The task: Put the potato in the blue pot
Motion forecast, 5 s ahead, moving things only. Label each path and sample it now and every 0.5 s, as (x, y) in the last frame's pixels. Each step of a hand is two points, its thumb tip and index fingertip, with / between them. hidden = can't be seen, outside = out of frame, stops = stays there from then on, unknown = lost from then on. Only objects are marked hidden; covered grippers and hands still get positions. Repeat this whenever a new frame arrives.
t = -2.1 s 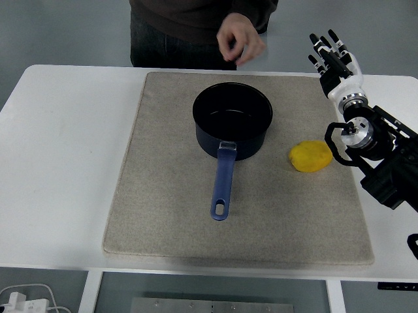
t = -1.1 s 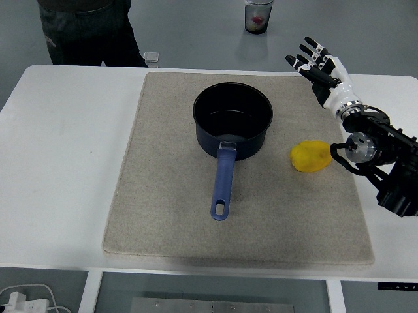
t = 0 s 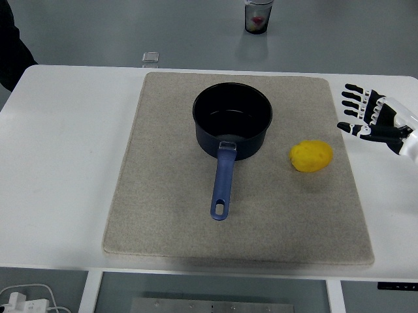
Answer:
yellow potato: (311, 156) (311, 156) (311, 156) (311, 156) (311, 156) (314, 155) (320, 154) (323, 160) stops
black and white robot hand: (338, 125)/(346, 85) (325, 150)/(330, 105) (316, 168)/(315, 121) (304, 168)/(302, 122) (297, 168)/(296, 122) (300, 164)/(298, 131) (303, 159)/(303, 138) (313, 133)/(313, 125) (311, 138)/(308, 108) (314, 164)/(311, 124) (323, 173)/(317, 137)

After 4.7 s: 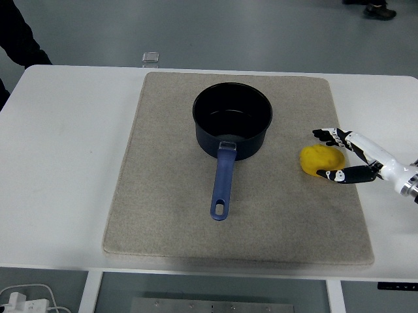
yellow potato: (323, 160) (323, 160) (318, 160) (310, 160) (308, 161) (308, 161) (308, 161) (307, 162) (317, 132) (324, 100) (302, 65)
black and white robot hand: (317, 172)/(313, 132) (326, 173)/(319, 140) (323, 172)/(315, 142) (314, 171)/(307, 144) (312, 175)/(306, 133) (308, 176)/(302, 131) (299, 172)/(295, 127) (300, 171)/(294, 145) (309, 139)/(305, 115) (314, 104)/(312, 82) (292, 69)/(290, 46)

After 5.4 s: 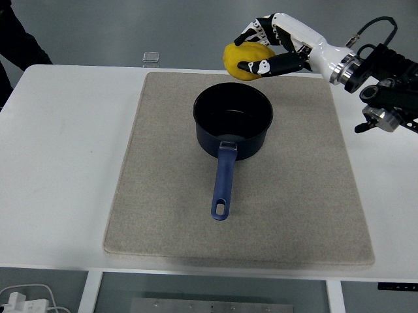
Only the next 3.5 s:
yellow potato: (249, 61) (220, 80) (222, 100) (224, 106) (223, 118) (223, 135) stops
black and white robot hand: (238, 65)/(236, 43) (208, 84)/(206, 64) (211, 104)/(209, 85) (213, 109)/(210, 85) (217, 95)/(217, 56) (242, 68)/(254, 28) (287, 43)/(307, 27) (296, 30)/(314, 23)

